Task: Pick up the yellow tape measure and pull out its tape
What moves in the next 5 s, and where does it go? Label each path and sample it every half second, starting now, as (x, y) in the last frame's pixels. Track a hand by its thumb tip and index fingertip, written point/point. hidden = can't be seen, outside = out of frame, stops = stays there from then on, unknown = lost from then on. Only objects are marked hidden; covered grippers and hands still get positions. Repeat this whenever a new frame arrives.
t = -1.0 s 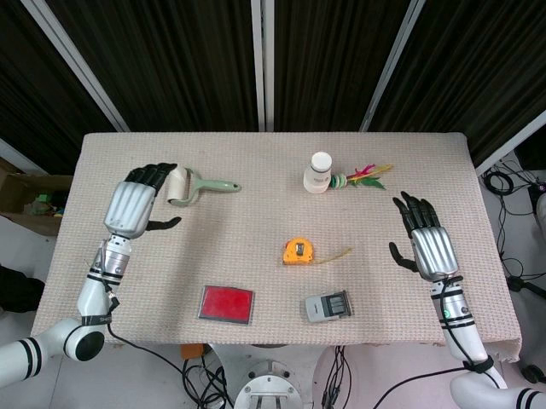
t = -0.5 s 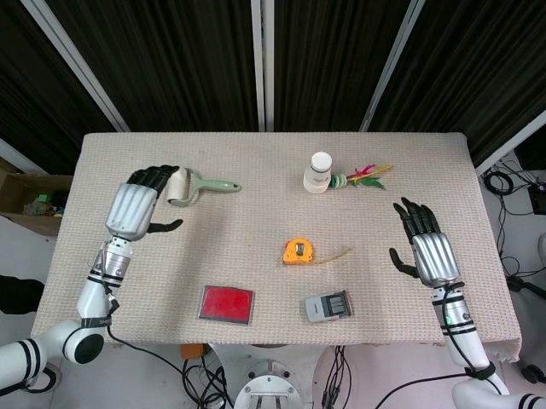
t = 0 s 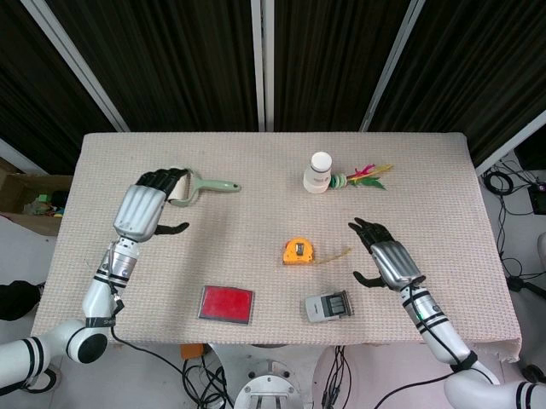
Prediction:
yellow tape measure: (299, 251) (299, 251) (299, 251) (299, 251) (297, 251) (293, 241) (285, 217) (275, 199) (266, 198) (258, 199) (257, 202)
left robot hand: (188, 224)/(187, 171) (189, 228)/(189, 175) (188, 230)/(189, 177) (187, 230)/(187, 178) (186, 231)/(186, 178) (187, 231)/(188, 178) (196, 223)/(198, 170) (213, 210)/(218, 164) (234, 205)/(238, 175) (251, 207)/(255, 181) (255, 206)/(257, 186)
right robot hand: (354, 273)/(349, 224) (313, 268)/(301, 223) (300, 265)/(288, 225) (298, 265)/(288, 233) (297, 263)/(289, 234) (291, 253)/(287, 225) (281, 230)/(284, 200) (269, 212)/(277, 183) (260, 210)/(268, 181) (254, 214)/(262, 182) (253, 215)/(260, 185)

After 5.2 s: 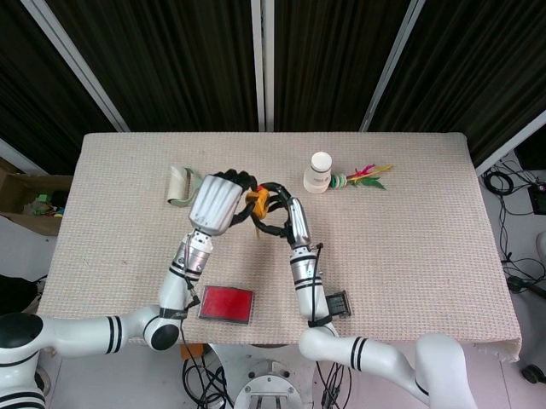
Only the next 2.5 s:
yellow tape measure: (258, 202) (259, 202) (258, 202) (264, 204) (280, 209) (292, 211)
left robot hand: (253, 203)/(254, 188) (251, 198)/(252, 189) (251, 192)/(252, 188) (240, 186)/(241, 181) (210, 172)/(210, 167) (186, 161)/(185, 156)
right robot hand: (253, 214)/(260, 186) (252, 213)/(260, 185) (251, 214)/(259, 186) (257, 216)/(265, 188) (273, 220)/(282, 192) (286, 222)/(294, 195)

